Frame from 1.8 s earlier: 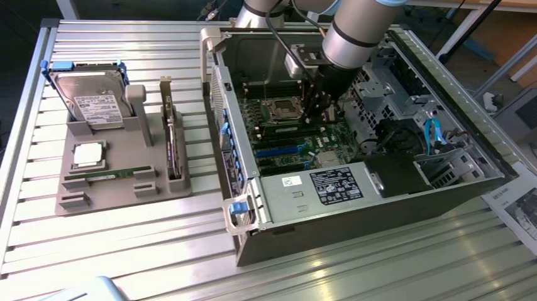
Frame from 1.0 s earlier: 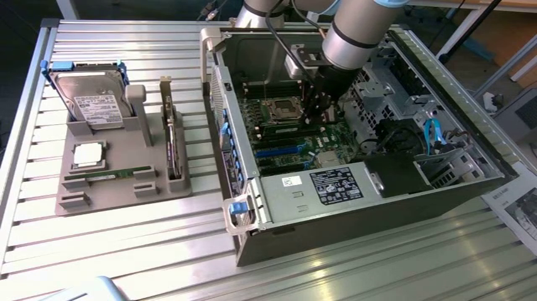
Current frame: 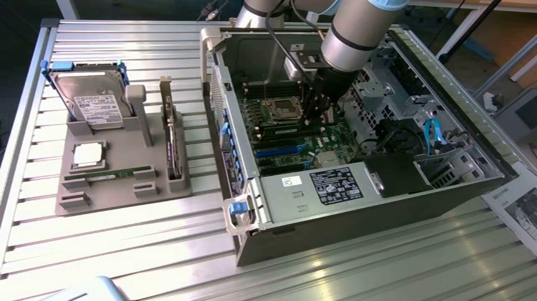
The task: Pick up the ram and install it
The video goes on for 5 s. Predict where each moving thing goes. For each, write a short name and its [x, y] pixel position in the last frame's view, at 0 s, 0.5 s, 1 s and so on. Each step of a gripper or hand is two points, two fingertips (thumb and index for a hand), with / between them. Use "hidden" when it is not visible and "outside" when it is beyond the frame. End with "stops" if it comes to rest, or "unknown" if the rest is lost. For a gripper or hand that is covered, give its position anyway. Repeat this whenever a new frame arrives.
gripper: [298, 168]/[298, 169] [298, 169]/[298, 170] [298, 169]/[298, 170] [298, 169]/[298, 170] [297, 168]/[298, 172] [297, 168]/[298, 172] [297, 168]/[298, 171] [298, 165]/[299, 169] [299, 159]/[300, 163] [301, 154]/[301, 158] [302, 151]/[302, 154]

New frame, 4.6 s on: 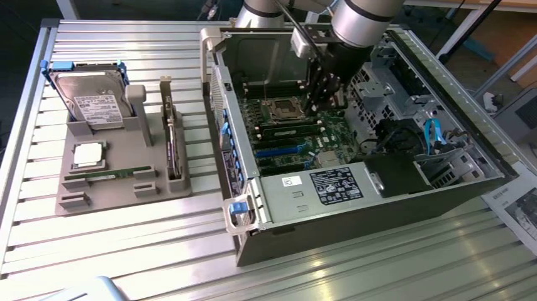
human hand: outside outside outside outside outside outside outside [508, 300]/[494, 296] [491, 299]/[496, 291] outside outside
gripper: [301, 154]/[301, 157] [302, 150]/[302, 154] [303, 146]/[303, 150] [304, 140]/[305, 144] [305, 135]/[306, 139] [306, 131]/[307, 135] [307, 127]/[308, 131] stops

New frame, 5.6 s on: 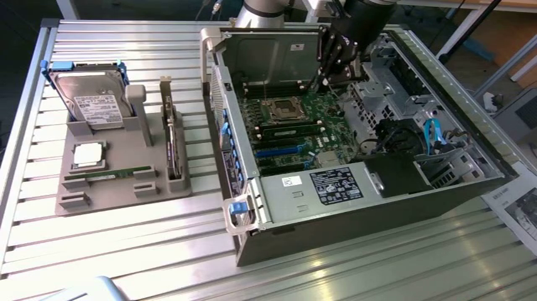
gripper: [307, 129]/[307, 129] [308, 129]/[308, 129] [309, 129]/[309, 129] [310, 129]/[310, 129] [314, 129]/[314, 129] [322, 129]/[322, 129] [328, 129]/[328, 129] [328, 129]/[328, 129] [327, 133]/[327, 134] [325, 138]/[325, 138] [324, 144]/[324, 144]

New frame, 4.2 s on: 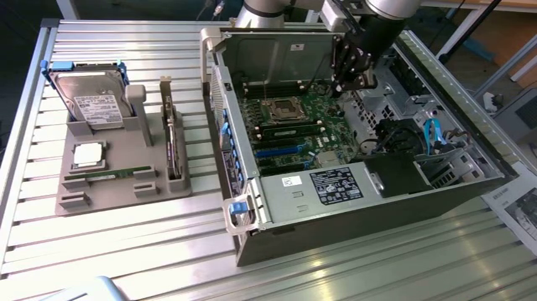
gripper: [326, 135]/[326, 135] [325, 140]/[325, 140] [323, 145]/[323, 145] [322, 148]/[323, 148] [321, 152]/[321, 152] [320, 155]/[320, 156] [319, 158]/[319, 158] [318, 161]/[318, 161] [317, 164]/[317, 165] stops

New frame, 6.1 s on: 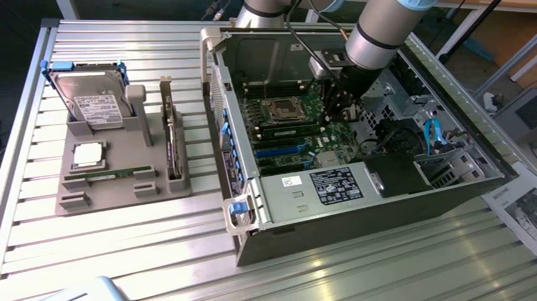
gripper: [321, 168]/[321, 168] [321, 168]/[321, 168] [321, 169]/[321, 169] [321, 169]/[321, 169] [321, 170]/[321, 170] [321, 168]/[321, 168] [320, 166]/[320, 166] [318, 165]/[318, 166] [310, 164]/[310, 164] [299, 163]/[299, 164] [291, 163]/[291, 163]

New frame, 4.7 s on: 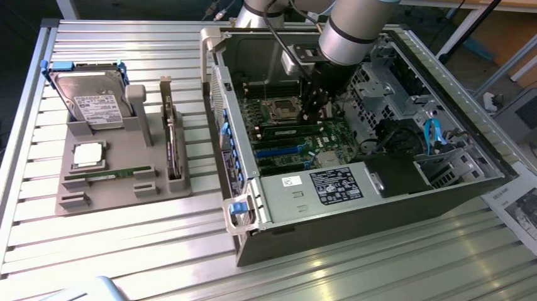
gripper: [296, 163]/[296, 163] [290, 163]/[290, 163] [289, 163]/[290, 163] [288, 163]/[288, 163] stops

